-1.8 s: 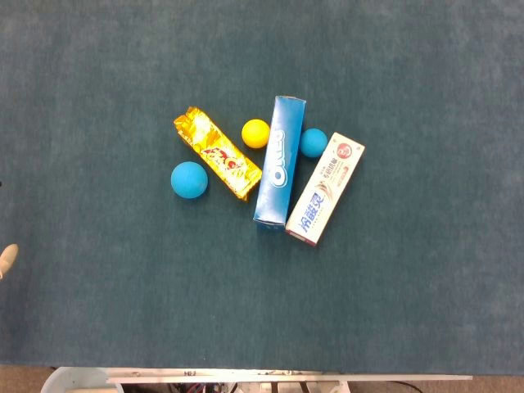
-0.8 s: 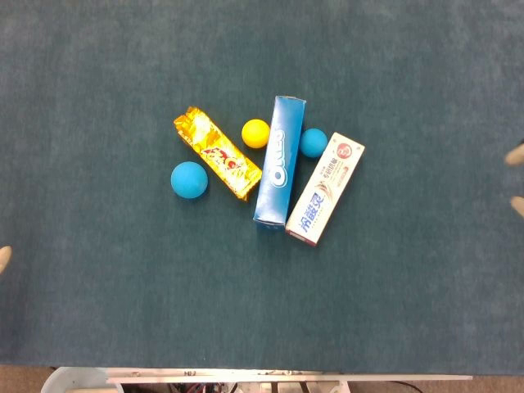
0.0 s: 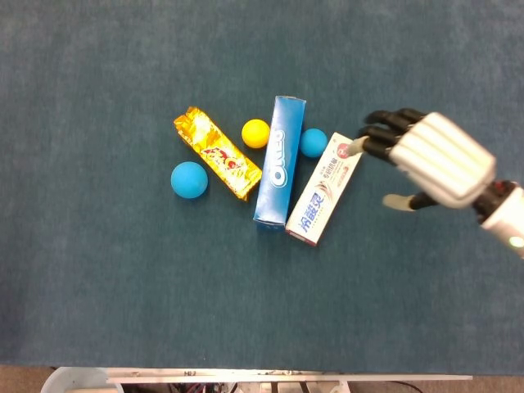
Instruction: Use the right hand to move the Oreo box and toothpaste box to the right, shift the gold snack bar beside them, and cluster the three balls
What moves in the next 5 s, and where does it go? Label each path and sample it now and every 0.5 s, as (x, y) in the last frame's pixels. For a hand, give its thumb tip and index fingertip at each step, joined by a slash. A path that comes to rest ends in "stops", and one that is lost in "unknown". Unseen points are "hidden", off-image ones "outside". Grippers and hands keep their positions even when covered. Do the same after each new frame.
blue Oreo box: (279, 162) (279, 162) (279, 162) (279, 162) (279, 162) (281, 159) (288, 150) (296, 135) (337, 106) (393, 82) (404, 76)
small blue ball: (313, 142) (313, 142) (313, 142) (313, 142) (313, 142) (314, 141) (320, 135) (322, 135) (316, 138) stops
right robot hand: (386, 200)/(348, 151) (340, 203)/(289, 160) (318, 208)/(260, 172) (304, 204)/(247, 178) (297, 200)/(244, 179) (294, 196)/(245, 175) (297, 190)/(248, 159) (302, 177)/(259, 137) (339, 145)/(303, 97) (382, 117)/(359, 65) (385, 107)/(369, 56)

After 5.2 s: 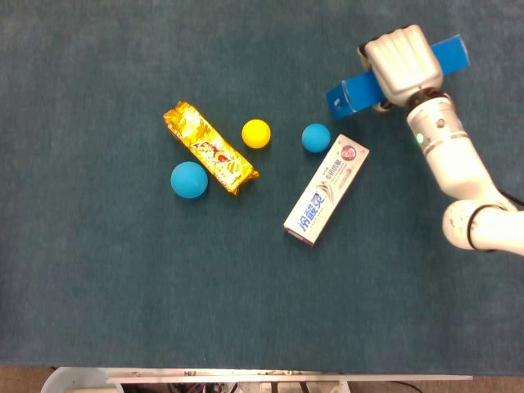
blue Oreo box: (398, 78) (386, 91) stops
white toothpaste box: (326, 190) (326, 190) (326, 190) (326, 190) (326, 190) (326, 190) (326, 190) (340, 191) (377, 175) (394, 167) (392, 165)
right robot hand: (376, 107)/(362, 56) (368, 111)/(350, 51) (359, 113)/(324, 37) (363, 174)/(310, 115) (356, 212)/(293, 163) (343, 223)/(279, 180) (342, 223)/(281, 182) (350, 215)/(307, 176) (383, 199)/(346, 158) (406, 189)/(370, 146) (403, 187)/(361, 139)

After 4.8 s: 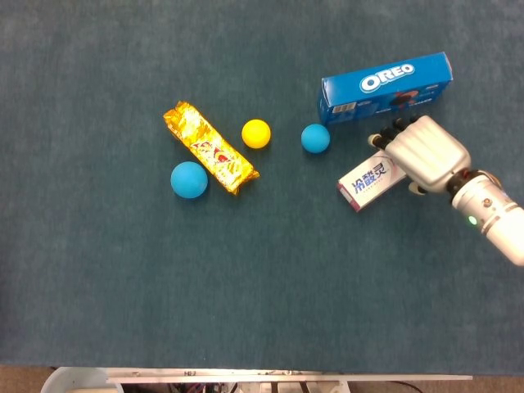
blue Oreo box: (385, 88) (385, 88) (385, 88) (385, 88) (391, 85) (401, 82) stops
small blue ball: (315, 138) (315, 138) (315, 138) (315, 138) (315, 138) (315, 138) (315, 138) (315, 138) (316, 140) (296, 149) (276, 155)
right robot hand: (411, 187)/(370, 141) (391, 187)/(347, 136) (353, 187)/(314, 145) (336, 178)/(303, 134) (339, 168)/(308, 121) (336, 162)/(306, 115) (332, 161)/(301, 114) (326, 161)/(297, 117) (323, 157)/(298, 117) (304, 164)/(279, 125) (287, 170)/(261, 131)

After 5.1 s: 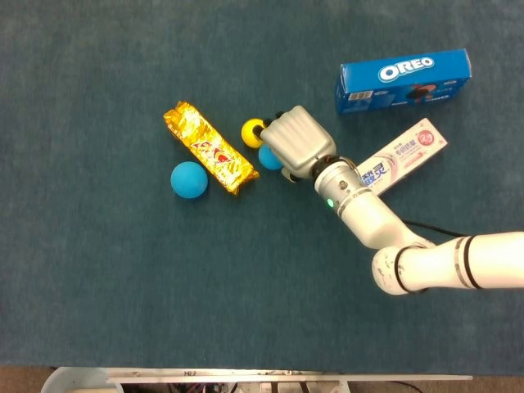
gold snack bar: (210, 148) (210, 148) (210, 148) (210, 148) (210, 148) (210, 148) (210, 148) (210, 148) (210, 149) (206, 151) (195, 133)
yellow ball: (255, 133) (243, 117) (245, 120) (247, 122) (250, 125) (254, 131) stops
small blue ball: (273, 156) (268, 157) (263, 158) stops
left robot hand: outside outside (34, 224)/(36, 160) (71, 205)/(83, 146) (125, 180)/(154, 127) (155, 158)/(192, 109) (165, 145)/(204, 102) (168, 147)/(206, 107) (171, 150)/(208, 114) (174, 149)/(201, 120) (165, 137)/(185, 105)
right robot hand: (284, 171)/(258, 133) (309, 167)/(275, 117) (378, 160)/(347, 108) (445, 170)/(420, 117) (469, 189)/(447, 139) (468, 202)/(444, 153) (467, 203)/(443, 154) (471, 202)/(449, 153) (477, 199)/(455, 151) (478, 198)/(457, 149) (473, 196)/(452, 147)

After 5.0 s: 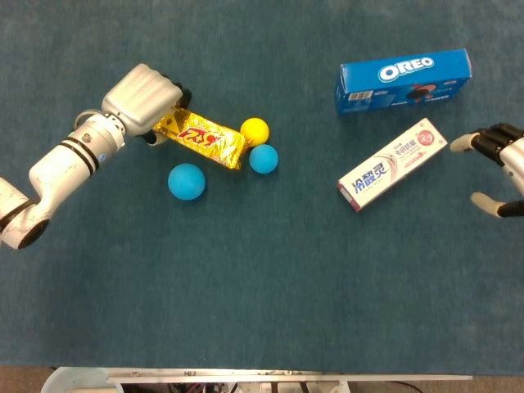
gold snack bar: (195, 133) (218, 147) (262, 179) (276, 205) (279, 218) (280, 223) (280, 223) (280, 223) (280, 223) (280, 223) (275, 225)
left robot hand: (165, 137)/(185, 105) (185, 152)/(203, 118) (226, 181)/(245, 145) (235, 200)/(259, 161) (229, 198)/(262, 142) (172, 166)/(197, 93) (113, 148)/(126, 67) (85, 155)/(92, 74) (74, 169)/(78, 88) (65, 178)/(66, 96) (61, 183)/(62, 100)
right robot hand: (473, 196)/(452, 147) (468, 196)/(446, 147) (451, 219)/(424, 172) (459, 219)/(432, 171) (452, 223)/(424, 176) (421, 238)/(382, 198) (375, 254)/(309, 219) (337, 248)/(267, 224) (324, 242)/(262, 224) (307, 239)/(245, 223) (295, 244)/(231, 231)

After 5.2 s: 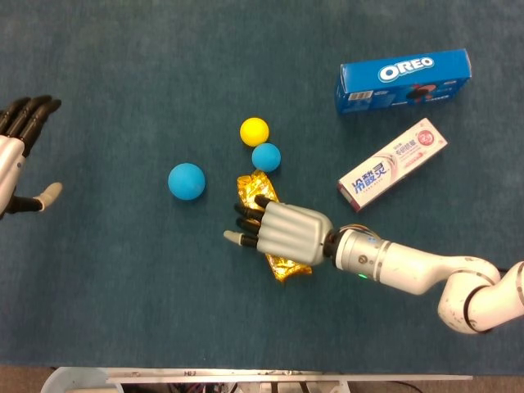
gold snack bar: (273, 226) (284, 228) (309, 207) (376, 179) (432, 160) (449, 168) (451, 178) stops
left robot hand: (59, 185)/(60, 102) (63, 191)/(63, 108) (70, 192)/(72, 109) (82, 193)/(88, 111) (93, 194)/(101, 114) (97, 193)/(107, 113) (92, 191)/(101, 111) (110, 193)/(124, 117) (145, 199)/(169, 129) (196, 199)/(226, 139) (229, 198)/(259, 150)
right robot hand: (290, 246)/(226, 234) (297, 245)/(251, 235) (323, 227)/(275, 208) (391, 203)/(347, 171) (446, 187)/(407, 145) (457, 179)/(402, 122) (412, 187)/(353, 126) (408, 194)/(356, 132) (449, 194)/(402, 126) (476, 191)/(439, 118) (488, 186)/(456, 110)

